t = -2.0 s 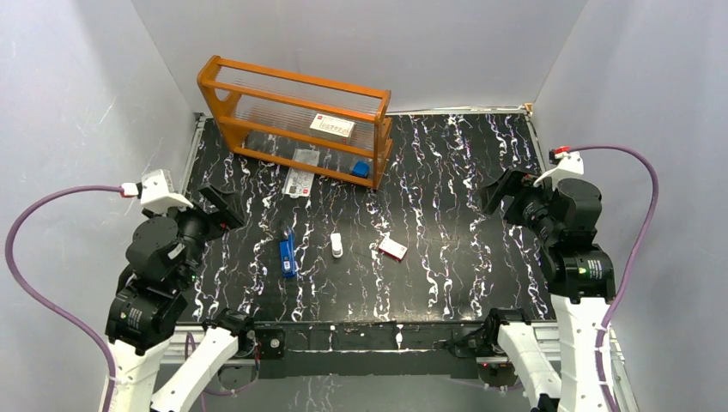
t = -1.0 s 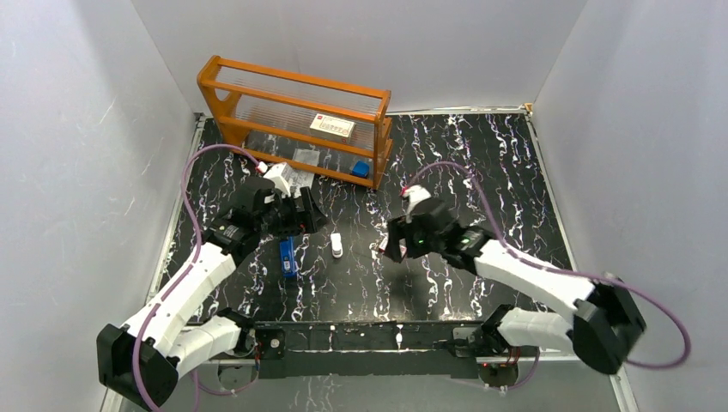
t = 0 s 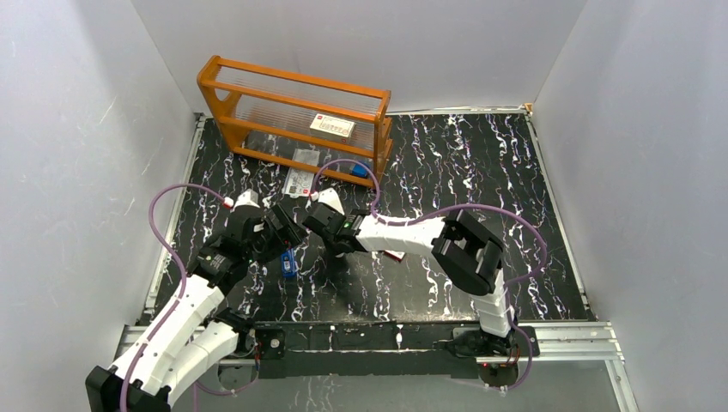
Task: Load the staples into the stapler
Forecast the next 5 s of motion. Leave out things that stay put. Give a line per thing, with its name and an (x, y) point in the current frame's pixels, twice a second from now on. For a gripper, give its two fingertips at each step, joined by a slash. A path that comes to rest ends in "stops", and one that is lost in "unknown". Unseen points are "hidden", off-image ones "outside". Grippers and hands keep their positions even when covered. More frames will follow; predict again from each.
small white stapler: (337, 245) (350, 246) (351, 226) (349, 218) (349, 220) (351, 228) (353, 235) (360, 244) (365, 261) (353, 261) (335, 257)
robot's left gripper: (285, 246)/(307, 233) (305, 251)/(325, 239) (341, 246)/(349, 234) (348, 233)/(350, 228) (348, 233)/(348, 231) (341, 238)/(342, 237) (339, 249)/(340, 248) (332, 251)/(340, 250) (316, 245)/(332, 242) (303, 244)/(323, 239) (299, 243)/(320, 238)
robot's right gripper: (333, 247)/(341, 244) (350, 246)/(358, 244) (355, 228)/(359, 229) (350, 218)/(352, 220) (355, 220)/(357, 223) (362, 224)/(365, 226) (366, 235)/(369, 235) (374, 240)/(378, 240) (374, 258)/(381, 258) (358, 253)/(365, 258) (330, 251)/(337, 257)

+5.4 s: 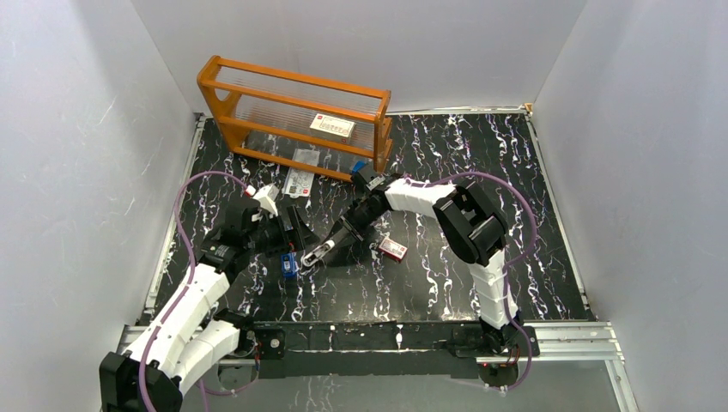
small white stapler: (318, 253) (321, 239) (321, 239) (318, 241) (317, 241) (318, 242) (324, 244) (340, 247) (334, 249) (332, 249) (323, 245)
robot's left gripper: (298, 244)/(319, 239) (298, 245)/(319, 239) (296, 246)/(318, 240) (269, 245)/(293, 233) (266, 248)/(290, 235) (266, 248)/(291, 235) (277, 245)/(300, 233) (305, 254)/(324, 244) (326, 253)/(342, 245) (334, 244)/(338, 242) (324, 244)/(330, 242)
robot's right gripper: (324, 244)/(330, 251) (326, 239)/(334, 248) (342, 233)/(355, 246) (320, 232)/(348, 241) (324, 223)/(348, 229) (328, 227)/(340, 229) (333, 228)/(339, 229) (338, 224)/(343, 223) (329, 224)/(333, 223) (327, 226)/(331, 225) (331, 220)/(345, 221)

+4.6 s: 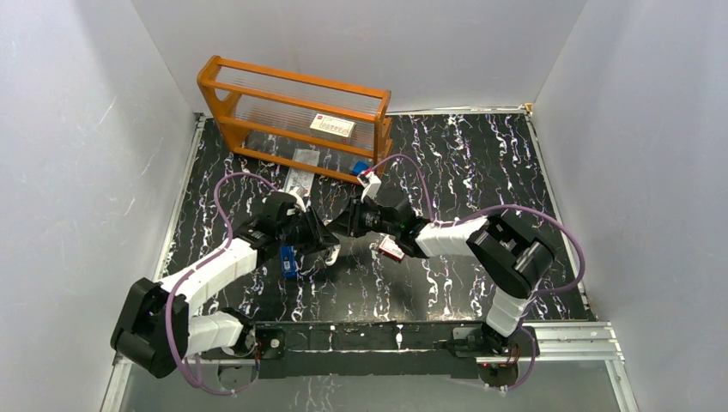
small white stapler: (332, 249) (321, 245) (309, 241) hidden hidden hidden hidden hidden hidden hidden hidden
red and white staple box: (392, 248) (392, 248) (392, 248) (392, 248) (392, 248) (390, 248) (385, 248) (378, 255) (371, 258) stops
robot's left gripper: (333, 244)/(338, 242) (322, 243)/(328, 241) (307, 234)/(314, 232) (302, 237)/(310, 236) (296, 238)/(316, 233) (307, 238)/(327, 231) (336, 242)/(347, 235) (348, 258)/(355, 250) (356, 256)/(359, 253) (360, 256)/(362, 254) (366, 258)/(368, 255)
robot's right gripper: (327, 226)/(331, 225) (336, 217)/(351, 218) (366, 233)/(385, 220) (377, 250)/(394, 229) (383, 260)/(398, 237) (389, 262)/(399, 243) (387, 255)/(392, 244) (375, 265)/(376, 252) stops

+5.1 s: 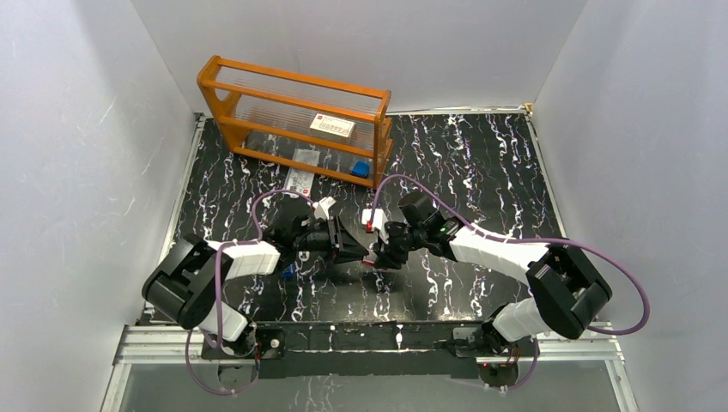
robot's right gripper: (372, 265)/(374, 253) (376, 268)/(377, 255) (372, 269)/(374, 254) (368, 270)/(371, 248) (374, 275)/(375, 255) (375, 271)/(376, 258) (374, 269)/(376, 256) (370, 266)/(372, 251) (375, 269)/(379, 243) (387, 277)/(390, 252) (386, 272)/(388, 255)

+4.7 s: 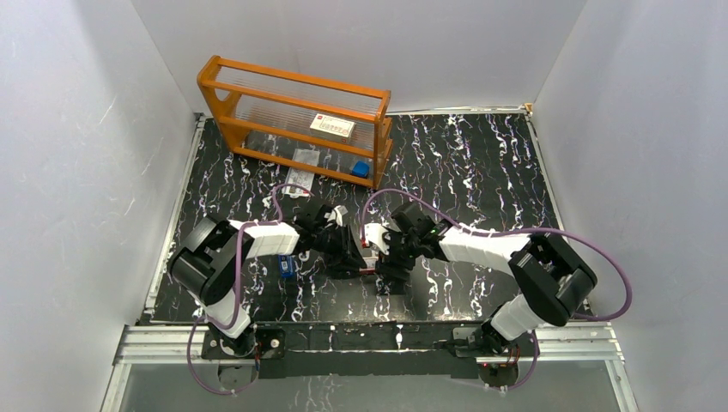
red and white staple box: (370, 265) (371, 261) (369, 259) (365, 256) (363, 246) (362, 235) (362, 229) stops
robot's left gripper: (363, 269)/(367, 267) (365, 261)/(365, 261) (363, 259)/(363, 259) (359, 254)/(359, 254) (353, 240)/(353, 240) (353, 223)/(355, 222) (338, 207)/(350, 202) (277, 226)/(303, 219) (275, 239)/(291, 234) (282, 234)/(288, 232) (289, 234)/(296, 233)
robot's right gripper: (388, 277)/(391, 254) (387, 270)/(387, 256) (385, 270)/(385, 256) (385, 268)/(385, 255) (391, 264)/(392, 251) (399, 267)/(401, 249) (389, 255)/(397, 226) (370, 249)/(390, 233) (349, 261)/(368, 250) (346, 261)/(367, 251) (331, 245)/(352, 243)

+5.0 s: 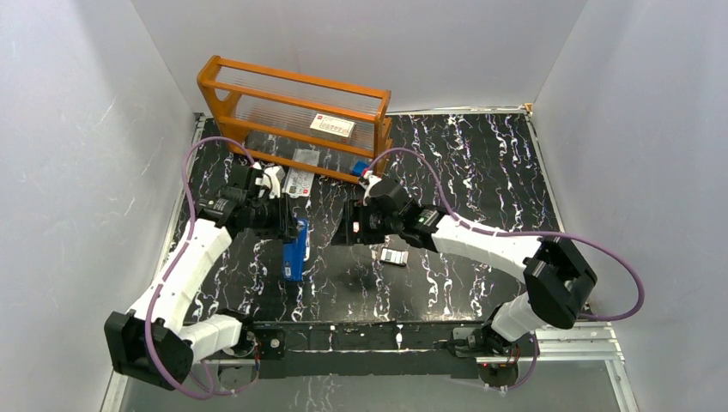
blue stapler: (295, 250) (324, 248) (333, 242) (339, 249) (353, 265) (362, 271) (362, 262) (362, 256) (360, 258) (358, 260) (345, 262)
robot's left gripper: (294, 235)/(300, 234) (327, 230)/(332, 232) (335, 224)/(339, 227) (342, 234)/(345, 238) (350, 246)/(352, 251) (352, 254)/(353, 260) (350, 236)/(352, 243) (341, 227)/(342, 234) (330, 228)/(332, 235) (331, 228)/(332, 235) (331, 221)/(333, 229)
robot's right gripper: (332, 241)/(352, 240) (339, 214)/(350, 215) (345, 222)/(357, 223) (350, 224)/(354, 225) (375, 253)/(378, 253) (386, 266)/(389, 266) (390, 253)/(392, 253) (392, 249)/(394, 249) (394, 250)/(396, 250) (395, 262)/(400, 258) (401, 264)/(415, 257)

